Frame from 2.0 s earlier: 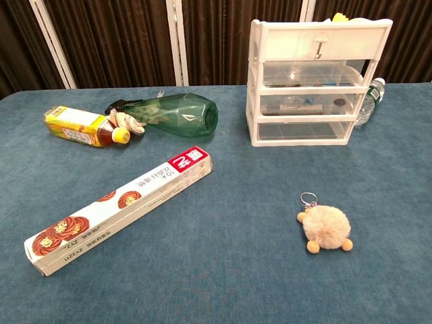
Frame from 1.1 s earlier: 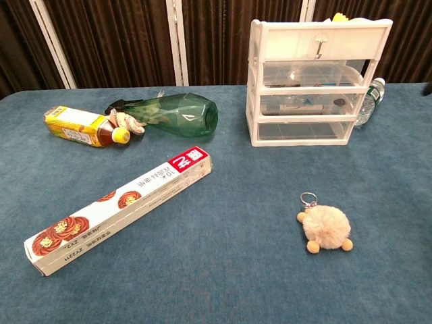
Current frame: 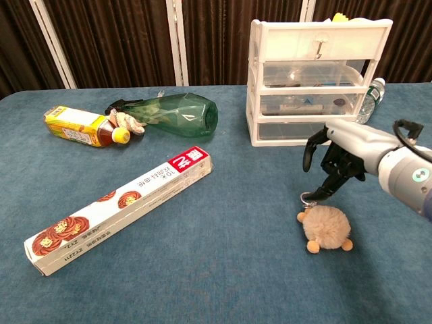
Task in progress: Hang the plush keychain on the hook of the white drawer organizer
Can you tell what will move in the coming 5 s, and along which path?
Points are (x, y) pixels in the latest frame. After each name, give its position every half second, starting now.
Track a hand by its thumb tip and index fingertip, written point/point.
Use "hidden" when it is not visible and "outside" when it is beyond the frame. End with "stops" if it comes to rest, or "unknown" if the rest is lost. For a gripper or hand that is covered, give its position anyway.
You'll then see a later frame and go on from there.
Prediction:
beige plush keychain: (325, 226) (325, 226) (325, 227) (325, 228) (326, 228) (326, 228) (326, 227) (324, 225) (319, 200) (313, 144) (319, 110)
black and white robot hand: (304, 197)/(306, 170) (306, 196)/(308, 183) (307, 212)/(308, 198) (305, 214)/(308, 202) (304, 213)/(308, 205) (304, 210)/(310, 205) (307, 208)/(310, 203) (306, 189)/(308, 186) (308, 150)/(310, 147) (313, 93)/(315, 90) (323, 62)/(326, 58)

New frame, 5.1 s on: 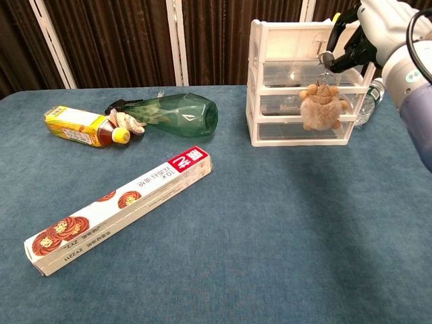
beige plush keychain: (321, 104) (315, 89) (322, 93) (328, 90) (337, 88) (348, 89) (339, 92) (320, 94) (312, 95) (313, 96) (313, 99)
black and white robot hand: (325, 57)/(328, 53) (326, 45)/(329, 41) (333, 49)/(336, 45) (336, 45)/(340, 41) (345, 42)/(349, 39) (357, 44)/(361, 40) (350, 46)/(353, 43) (331, 48)/(335, 44) (321, 49)/(326, 45) (324, 51)/(328, 47) (321, 54)/(327, 50)

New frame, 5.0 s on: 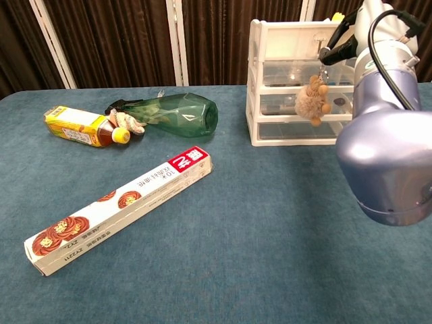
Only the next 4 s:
black and white robot hand: (321, 54)/(327, 50) (318, 57)/(331, 49) (319, 53)/(333, 44) (322, 47)/(336, 35) (321, 44)/(336, 29) (319, 45)/(335, 28) (322, 36)/(342, 17) (342, 36)/(363, 14) outside

